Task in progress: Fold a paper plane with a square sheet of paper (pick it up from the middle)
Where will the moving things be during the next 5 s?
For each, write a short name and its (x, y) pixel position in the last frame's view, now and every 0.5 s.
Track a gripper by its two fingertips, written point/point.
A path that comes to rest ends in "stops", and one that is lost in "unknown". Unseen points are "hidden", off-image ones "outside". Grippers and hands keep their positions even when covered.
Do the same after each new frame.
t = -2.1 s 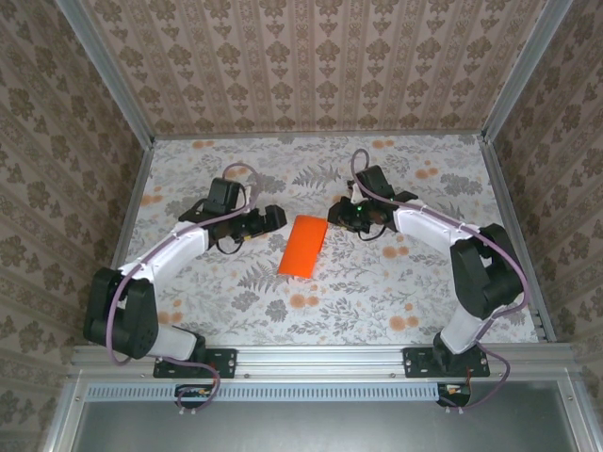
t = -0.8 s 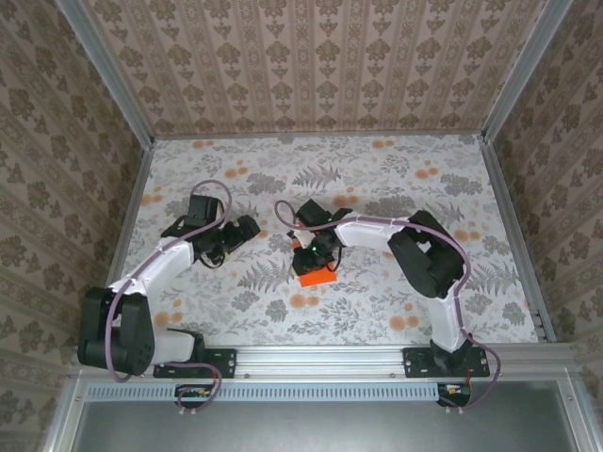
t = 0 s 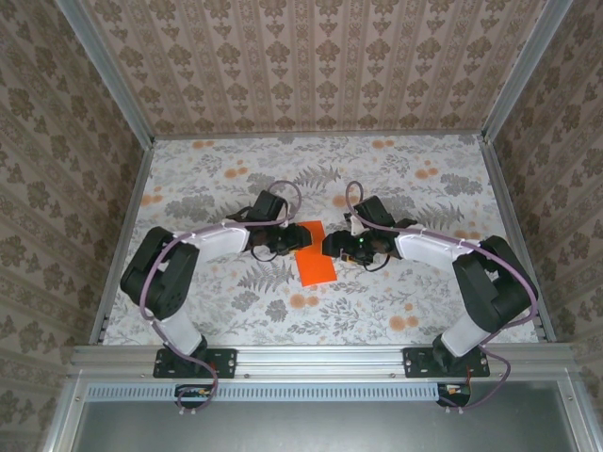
robot's left gripper: (301, 247)/(310, 243) (303, 254)/(307, 252) (301, 256)/(304, 255) (301, 256)/(304, 255) (301, 257)/(304, 256) (301, 257)/(303, 256) (301, 257)/(303, 256) (302, 256)/(304, 255) (303, 255)/(305, 255) (298, 248)/(302, 246) (299, 249)/(301, 248)
robot's right gripper: (323, 252)/(342, 258) (326, 251)/(344, 259) (327, 261)/(340, 268) (325, 265)/(337, 270) (315, 269)/(327, 273) (310, 254)/(319, 260) (312, 254)/(320, 260) (323, 266)/(327, 268) (331, 270)/(333, 271) stops

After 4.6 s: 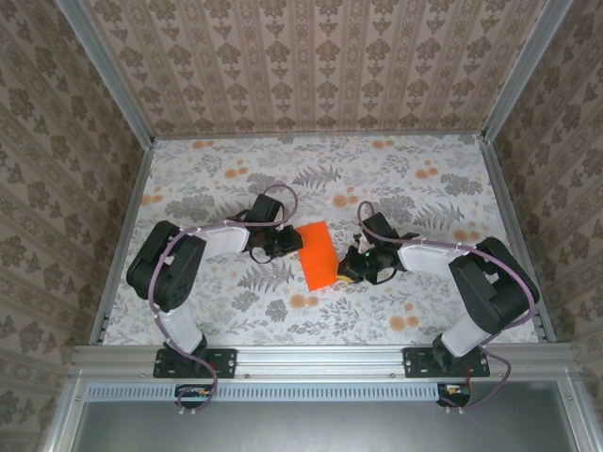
robot's right gripper: (337, 276)/(337, 276) (331, 270)/(331, 270) (317, 263)/(317, 263) (313, 264)/(313, 264) (312, 262)/(312, 262) (313, 261)/(313, 261) (315, 261)/(315, 261) (315, 262)/(315, 262) (319, 261)/(319, 261) stops

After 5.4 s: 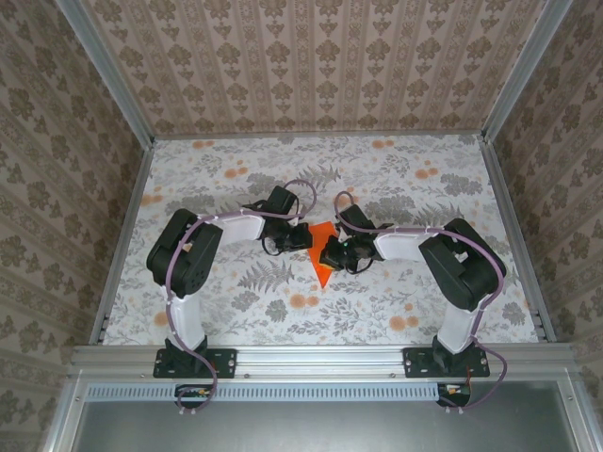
robot's left gripper: (308, 247)/(310, 247) (308, 247)/(310, 246) (293, 234)/(299, 232) (287, 239)/(295, 236) (297, 243)/(301, 241) (312, 256)/(312, 256) (313, 260)/(313, 260) (313, 260)/(313, 260) (311, 261)/(311, 261) (309, 260)/(309, 260) (305, 257)/(305, 257)

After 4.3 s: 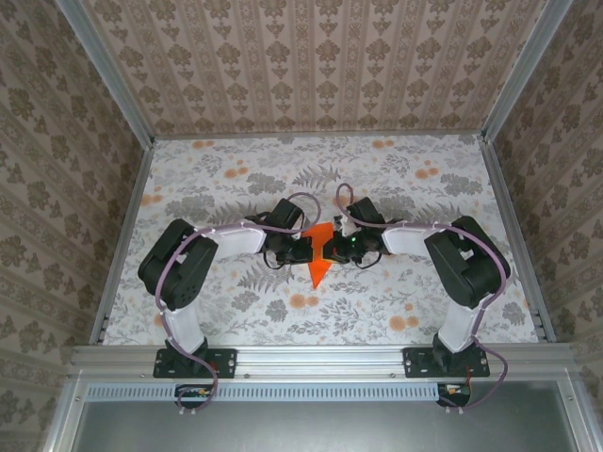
robot's left gripper: (309, 260)/(309, 260) (308, 259)/(308, 259) (302, 250)/(308, 249) (318, 262)/(319, 262) (319, 267)/(319, 267) (317, 274)/(317, 274) (311, 281)/(311, 281) (315, 275)/(315, 275) (314, 281)/(314, 280) (310, 279)/(310, 279) (313, 274)/(314, 274)

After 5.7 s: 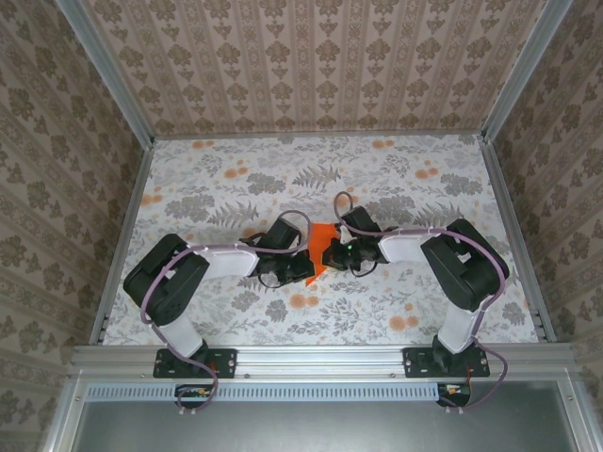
robot's left gripper: (312, 275)/(312, 275) (311, 275)/(311, 275) (312, 275)/(312, 275) (311, 275)/(311, 275) (312, 254)/(316, 253) (310, 258)/(311, 257) (309, 258)/(309, 257) (309, 258)/(309, 257) (303, 255)/(309, 254) (276, 242)/(304, 241) (293, 235)/(317, 245)
robot's right gripper: (323, 263)/(323, 263) (345, 248)/(345, 249) (324, 261)/(324, 261) (342, 247)/(344, 248) (337, 243)/(348, 251) (335, 248)/(345, 257) (332, 252)/(340, 259) (329, 253)/(334, 257) (328, 255)/(328, 255) (335, 236)/(335, 236) (329, 240)/(329, 240)

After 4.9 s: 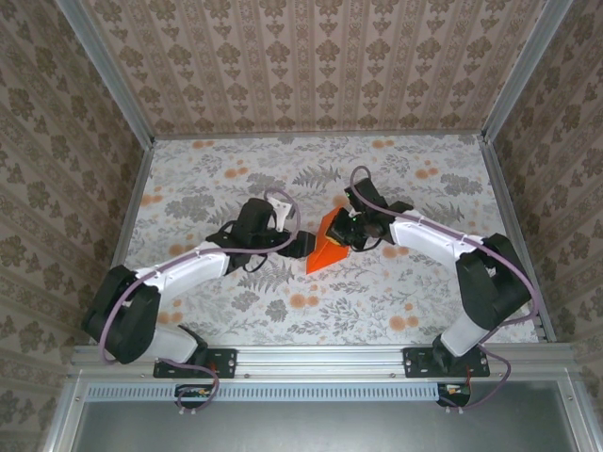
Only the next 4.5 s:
orange paper sheet: (329, 240) (329, 243) (330, 246) (333, 248) (335, 251) (339, 254) stops
robot's left gripper: (288, 233)/(313, 240) (309, 246)/(326, 258) (314, 249)/(325, 259) (317, 253)/(322, 258) (320, 260)/(322, 261) (329, 263)/(329, 263) (330, 263)/(330, 263) (330, 265)/(331, 265) (327, 261)/(333, 263) (328, 252)/(332, 253)
robot's right gripper: (329, 237)/(329, 237) (332, 243)/(332, 243) (332, 245)/(332, 245) (331, 243)/(333, 247) (340, 230)/(351, 241) (343, 243)/(354, 250) (341, 248)/(351, 255) stops

